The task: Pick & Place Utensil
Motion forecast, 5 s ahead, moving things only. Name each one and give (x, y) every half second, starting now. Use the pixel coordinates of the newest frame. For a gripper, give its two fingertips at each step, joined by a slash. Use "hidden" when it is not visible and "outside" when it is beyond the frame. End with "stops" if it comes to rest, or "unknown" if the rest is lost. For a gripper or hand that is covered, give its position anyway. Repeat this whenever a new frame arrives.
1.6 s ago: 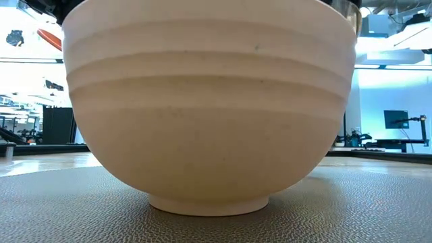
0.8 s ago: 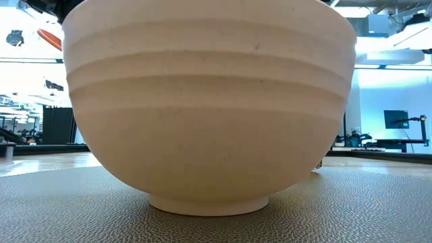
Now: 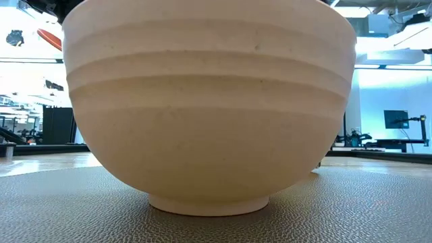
shiny metal object: (285, 116) (282, 119) (280, 123) stops

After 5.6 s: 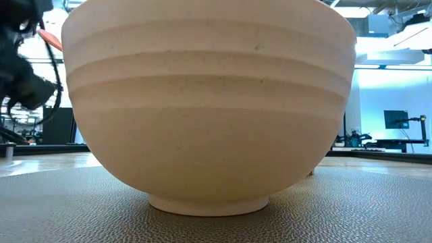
left gripper: outside (108, 30)/(95, 39) outside outside outside outside outside (118, 3)/(108, 17) (108, 10)/(101, 24) (101, 24)/(95, 37) (98, 44)/(93, 57)
right gripper: outside outside (311, 34)/(327, 47) (313, 39)/(330, 51) (315, 43)/(332, 54) (315, 44)/(331, 55) (304, 29)/(318, 41) (294, 14)/(304, 27) (307, 17)/(317, 32) (316, 27)/(324, 44) (321, 34)/(328, 51)

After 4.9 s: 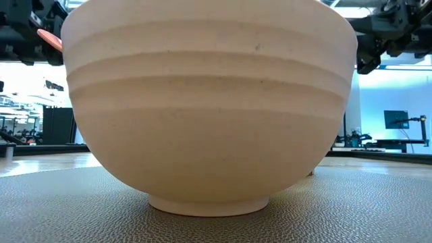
left gripper: (98, 44)/(93, 57) (98, 44)/(93, 57) (98, 44)/(93, 57) (98, 49)/(93, 62) (98, 54)/(93, 66) (98, 57)/(93, 69) (98, 56)/(93, 68) (98, 56)/(93, 67) (98, 51)/(93, 64) stops
right gripper: (321, 32)/(327, 49) (324, 41)/(329, 56) (325, 49)/(329, 61) stops

